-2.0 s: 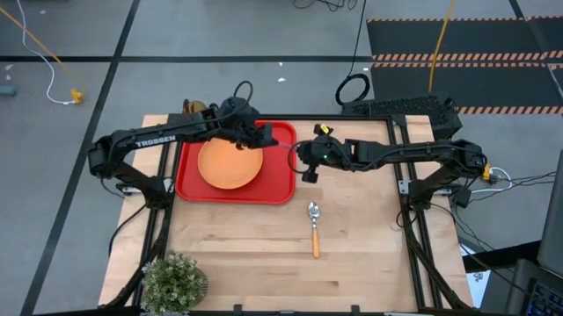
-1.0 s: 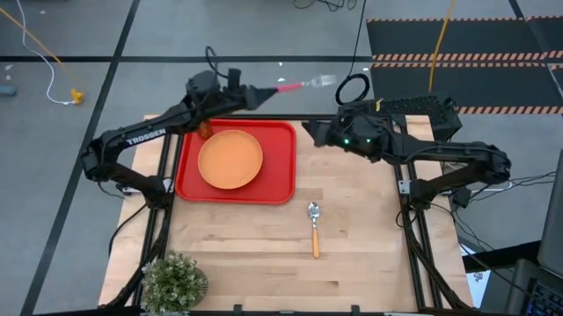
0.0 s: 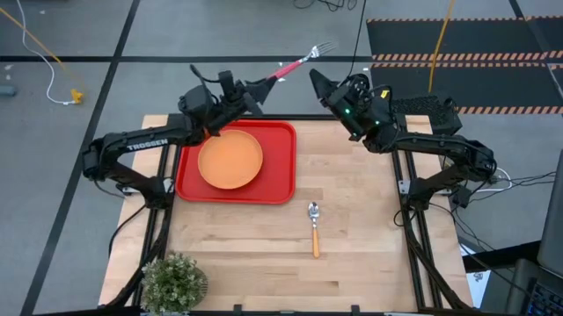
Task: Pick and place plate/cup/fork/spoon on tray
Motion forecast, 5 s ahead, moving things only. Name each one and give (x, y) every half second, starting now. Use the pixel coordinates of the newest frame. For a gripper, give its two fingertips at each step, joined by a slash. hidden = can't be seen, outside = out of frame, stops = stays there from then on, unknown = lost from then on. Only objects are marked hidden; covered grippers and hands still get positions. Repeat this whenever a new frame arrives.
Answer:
fork with pink handle: (302, 61) (307, 66) (311, 71) (297, 80) (284, 88) (271, 116) (264, 141) (267, 151) (270, 160) stops
robot's left gripper: (274, 77)/(275, 77) (287, 83)/(288, 84) (288, 85)/(288, 86) (275, 93)/(280, 95) (229, 101)/(235, 103) (228, 110)/(231, 111) stops
robot's right gripper: (314, 69)/(312, 72) (314, 68)/(313, 70) (314, 67)/(313, 67) (313, 65)/(313, 66) (293, 79)/(294, 79) (267, 116)/(268, 116) (262, 140)/(263, 140) (266, 148)/(266, 149) (269, 160)/(270, 160) stops

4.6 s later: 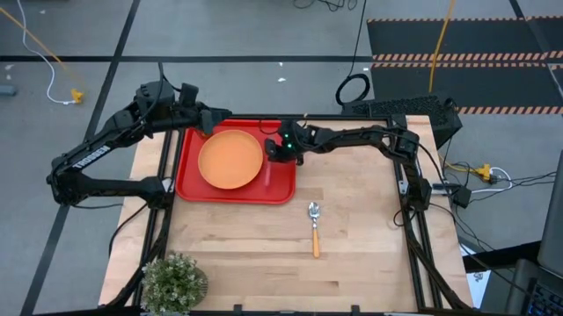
robot's right gripper: (268, 160)/(268, 160) (269, 160)/(269, 160) (268, 165)/(269, 165) (265, 164)/(266, 164) (265, 165)/(268, 167) (267, 162)/(270, 163) (267, 160)/(271, 161) (270, 160)/(274, 161) (274, 146)/(276, 146) (270, 149)/(270, 149) (268, 148)/(268, 148)

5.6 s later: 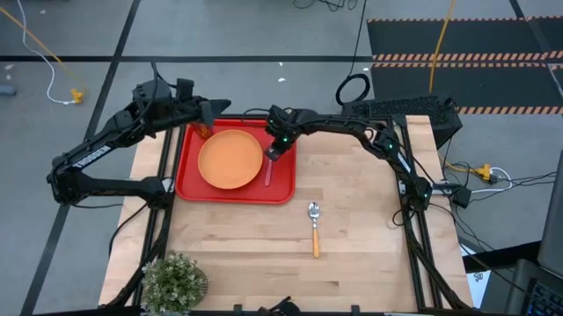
robot's left gripper: (227, 101)/(230, 102) (226, 100)/(229, 101) (226, 100)/(229, 101) (226, 100)/(229, 101) (227, 100)/(229, 101) (227, 100)/(229, 101) (228, 103)/(231, 104) (228, 103)/(231, 104) (228, 103)/(231, 105) (227, 104)/(231, 106) (231, 133)/(234, 137)
robot's right gripper: (274, 153)/(274, 153) (274, 153)/(274, 153) (272, 151)/(272, 151) (270, 150)/(270, 150) (269, 150)/(269, 150) (265, 149)/(265, 149) (270, 144)/(270, 144) (272, 151)/(272, 151) (272, 152)/(272, 152) (280, 141)/(280, 141) (309, 151)/(310, 150)

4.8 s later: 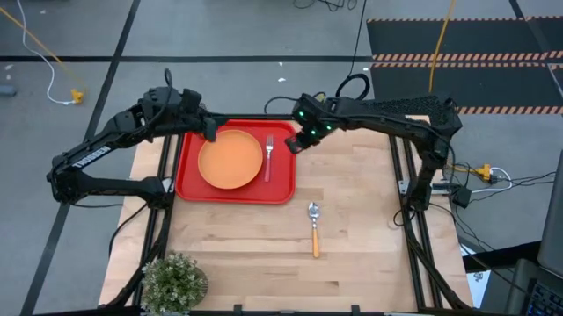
robot's left gripper: (225, 115)/(229, 118) (249, 161)/(250, 167) (264, 172)/(266, 177) (268, 174)/(272, 179) (270, 175)/(274, 180) (265, 167)/(270, 170) (263, 171)/(268, 174) (264, 176)/(268, 179) (262, 173)/(267, 175) (264, 177)/(270, 179) (263, 184)/(269, 186)
robot's right gripper: (297, 145)/(297, 145) (314, 162)/(316, 161) (331, 178)/(335, 176) (348, 162)/(352, 160) (354, 175)/(358, 173) (343, 193)/(346, 191) stops

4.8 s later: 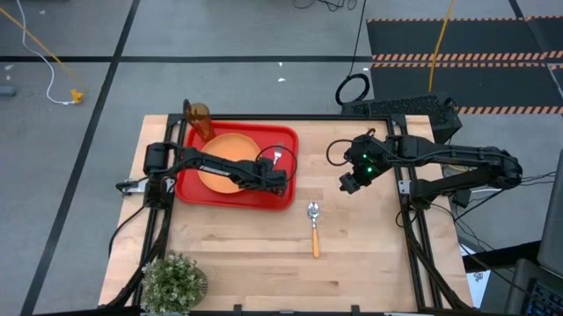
fork with pink handle: (274, 164) (272, 171) (271, 172) (271, 174) (271, 176) (271, 177) (271, 176) (271, 176) (272, 176) (272, 174) (270, 160)
robot's left gripper: (264, 182)/(269, 184) (263, 186)/(268, 188) (261, 188)/(267, 189) (261, 192)/(266, 193) (263, 193)/(265, 193) (263, 195)/(264, 195) (261, 172)/(261, 172) (247, 219)/(247, 219) (256, 220)/(256, 221) (242, 216)/(242, 217) (249, 203)/(249, 203)
robot's right gripper: (340, 189)/(343, 188) (340, 189)/(343, 187) (340, 189)/(343, 187) (340, 189)/(342, 187) (340, 185)/(342, 183) (340, 183)/(342, 181) (339, 182)/(342, 180) (338, 174)/(341, 173) stops

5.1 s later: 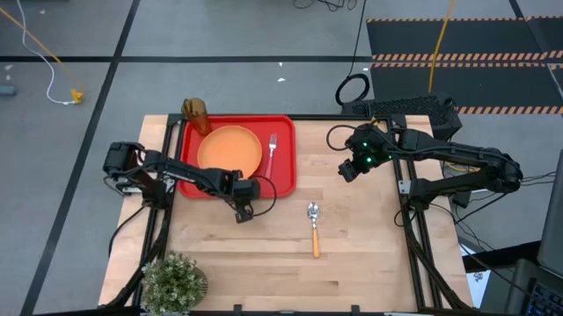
spoon with orange handle: (315, 230) (315, 230) (315, 230) (315, 230) (315, 230) (315, 230) (314, 228) (310, 209) (298, 167) (291, 150) (287, 150)
robot's left gripper: (249, 200)/(249, 200) (247, 201)/(247, 202) (243, 177)/(243, 177) (218, 159)/(218, 160) (215, 158)/(215, 158) (214, 157)/(215, 157) (214, 156)/(214, 157) (214, 154)/(214, 154) (211, 144)/(211, 144) (207, 135)/(208, 136) (206, 133)/(206, 133)
robot's right gripper: (339, 173)/(341, 171) (338, 173)/(341, 172) (324, 199)/(328, 200) (317, 231)/(321, 231) (312, 231)/(319, 231) (310, 228)/(318, 227) (313, 231)/(317, 231) (307, 213)/(309, 213) (294, 167)/(295, 168) (282, 135)/(283, 135) (273, 144)/(274, 144)

